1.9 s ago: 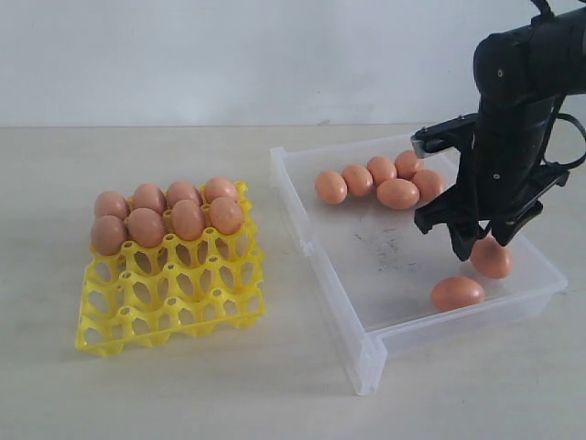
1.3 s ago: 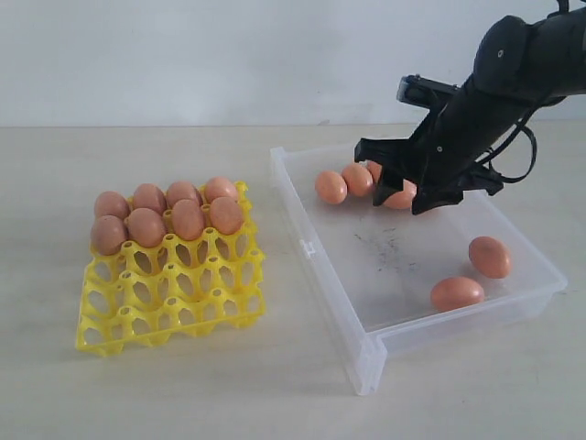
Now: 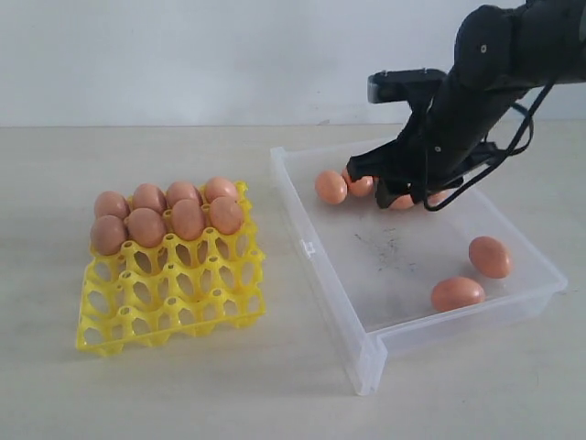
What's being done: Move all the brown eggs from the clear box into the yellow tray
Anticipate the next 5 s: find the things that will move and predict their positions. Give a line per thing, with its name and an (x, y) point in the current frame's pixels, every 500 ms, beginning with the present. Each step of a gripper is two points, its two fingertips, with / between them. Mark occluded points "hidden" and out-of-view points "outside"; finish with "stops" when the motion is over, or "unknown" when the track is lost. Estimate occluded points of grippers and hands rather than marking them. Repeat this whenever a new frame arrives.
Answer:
brown egg: (490, 258) (490, 258) (492, 258) (491, 256) (485, 242) (404, 150) (250, 191) (127, 237) (94, 251) (87, 247) (98, 251)
brown egg: (457, 293) (457, 294) (455, 295) (456, 290) (481, 281) (506, 273) (515, 270) (520, 269) (520, 269) hidden hidden
robot's right gripper: (382, 200)/(412, 196) (444, 199)/(444, 199) (483, 272)/(523, 246) (475, 248)/(510, 238) (469, 258)/(496, 245) (397, 162)/(428, 160) (198, 184)/(219, 164) (111, 251)/(127, 220) (82, 268)/(100, 237) (68, 258)/(99, 245) (75, 262)/(108, 249)

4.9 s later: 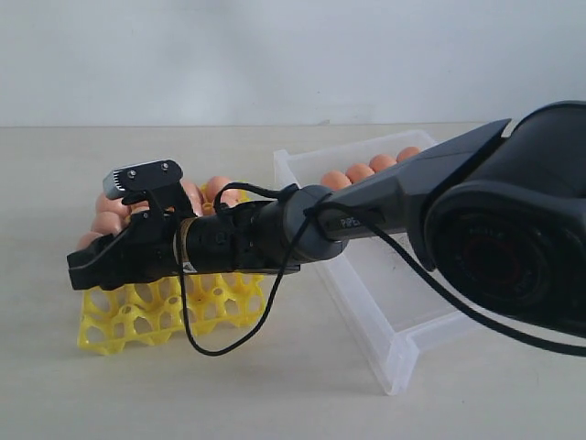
yellow egg tray: (171, 270) (176, 268) (178, 267) (179, 264) (179, 264) (179, 264) (180, 264) (185, 266) stops
brown egg: (97, 250) (101, 253) (101, 253) (100, 248) (112, 241) (112, 245) (114, 247) (119, 257) (121, 263) stops
robot's right gripper: (75, 262)/(108, 250) (78, 263)/(115, 249) (81, 260)/(118, 248) (77, 248)/(110, 235) (90, 252)/(125, 239) (90, 253)/(127, 245) (99, 245)/(135, 238) (99, 258)/(135, 252) (97, 264)/(133, 257) (97, 264)/(133, 257) (92, 264)/(137, 256)

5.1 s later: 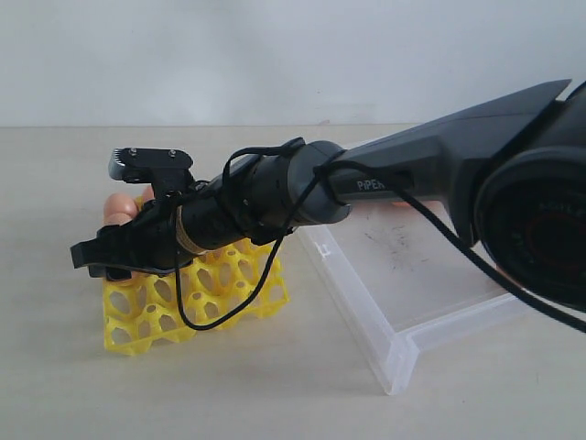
robot's right gripper: (92, 264)/(137, 256) (95, 261)/(140, 253) (93, 239)/(140, 232) (79, 243)/(80, 243) (94, 254)/(94, 254) (85, 267)/(85, 267) (130, 273)/(130, 273) (136, 266)/(136, 266) (127, 270)/(128, 269) (256, 80)/(256, 80) (439, 59)/(439, 58)

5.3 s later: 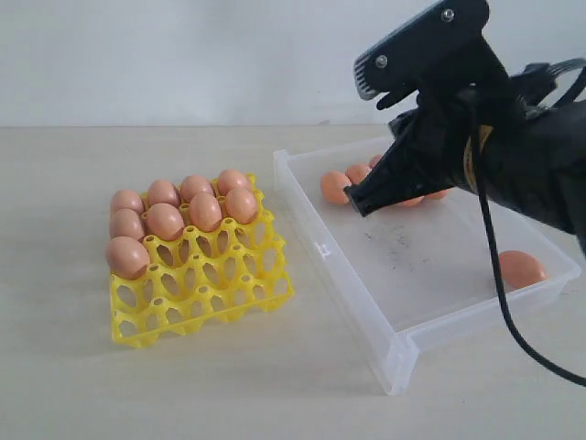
clear plastic box: (424, 250) (424, 250) (424, 250) (424, 250) (424, 250) (424, 250) (421, 248) (413, 241) (405, 235) (396, 235) (395, 236)
brown egg: (520, 269) (520, 269) (520, 269) (520, 269) (520, 269) (520, 269) (516, 265) (507, 257) (499, 248) (483, 251) (424, 263)
brown egg: (403, 191) (403, 191) (403, 191) hidden hidden hidden (398, 189) (385, 185) (360, 180) (305, 173) (242, 169)
brown egg: (336, 187) (336, 187) (336, 187) (336, 187) (336, 187) (336, 187) (333, 185) (326, 181) (313, 181) (306, 190) (310, 191)
brown egg: (362, 179) (362, 179) (362, 179) (362, 179) (362, 179) (362, 179) (359, 177) (351, 172) (333, 167) (319, 167) hidden
brown egg: (385, 170) (385, 170) (385, 170) (385, 170) (385, 170) (385, 170) (381, 168) (373, 163) (350, 161) hidden hidden
brown egg: (432, 182) (432, 182) (432, 182) hidden hidden hidden (430, 181) (424, 178) (417, 174) (399, 180) (390, 193)
robot's right gripper: (397, 125)/(397, 125) (381, 206)/(384, 203) outside (425, 217)/(425, 217) (394, 213)/(415, 192) (381, 201)/(388, 176) (405, 206)/(412, 182) (397, 214)/(405, 191) (342, 186)/(364, 180) (296, 188)/(313, 179) (237, 178)/(246, 162)

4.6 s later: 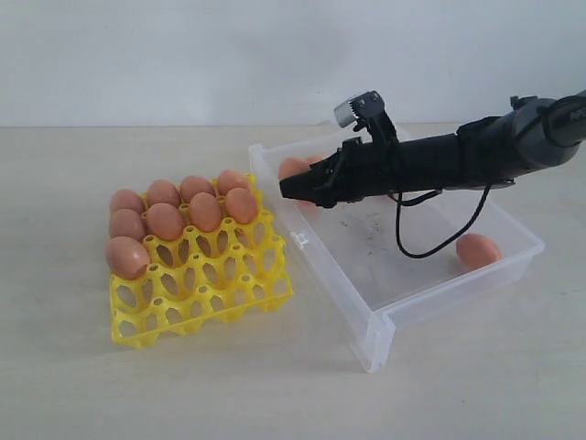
yellow egg tray: (196, 260) (196, 260) (196, 260) (199, 262) (209, 251) stops
brown egg: (127, 257) (127, 257) (127, 257) (129, 259) (141, 250) (144, 246) (144, 250) stops
brown egg: (479, 252) (410, 266) (385, 257) (368, 247) (372, 249) (376, 254) (369, 247) (367, 245) (372, 250) (371, 250) (367, 246)
brown egg: (295, 172) (229, 169) (185, 213) (165, 240) (174, 234) (185, 234) stops
brown egg: (307, 191) (311, 191) hidden hidden hidden (360, 175) hidden hidden (360, 175) stops
brown egg: (318, 168) hidden hidden hidden hidden (385, 168) hidden hidden (385, 168) stops
brown egg: (396, 181) (388, 196) (426, 203) (437, 204) (442, 205) stops
robot's right gripper: (282, 187)/(298, 176) (216, 189)/(226, 171) (148, 253)/(165, 227) (156, 257)/(176, 236) (158, 258)/(188, 231) (171, 204)/(172, 203) (181, 264)/(181, 264) (201, 233)/(201, 233) (268, 120)/(268, 120) outside outside

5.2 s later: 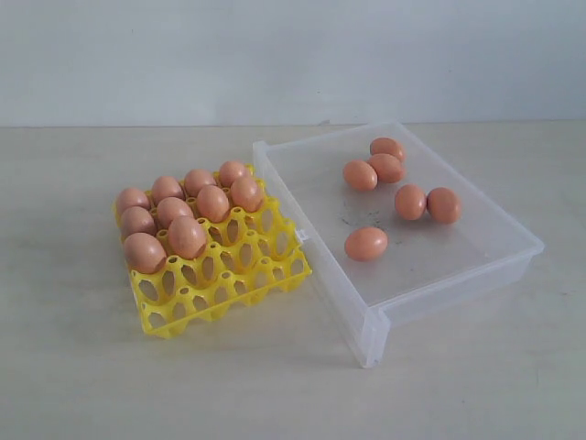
brown egg: (365, 244) (369, 247) (375, 253) stops
brown egg: (410, 202) (410, 202) (410, 202) (410, 202) (410, 202) (410, 202) (411, 201) (423, 199) (429, 197) (427, 197) (419, 191)
brown egg: (443, 205) (443, 205) (443, 205) (443, 205) (443, 205) (444, 206) (450, 211) (460, 222) stops
robot's right gripper: outside outside outside (450, 203)/(461, 205) (400, 166)/(438, 173) (395, 193)/(433, 198) (391, 197)/(428, 200) (405, 210)/(439, 206) (403, 198)/(432, 182) (413, 210)/(440, 192) (397, 193)/(421, 180)

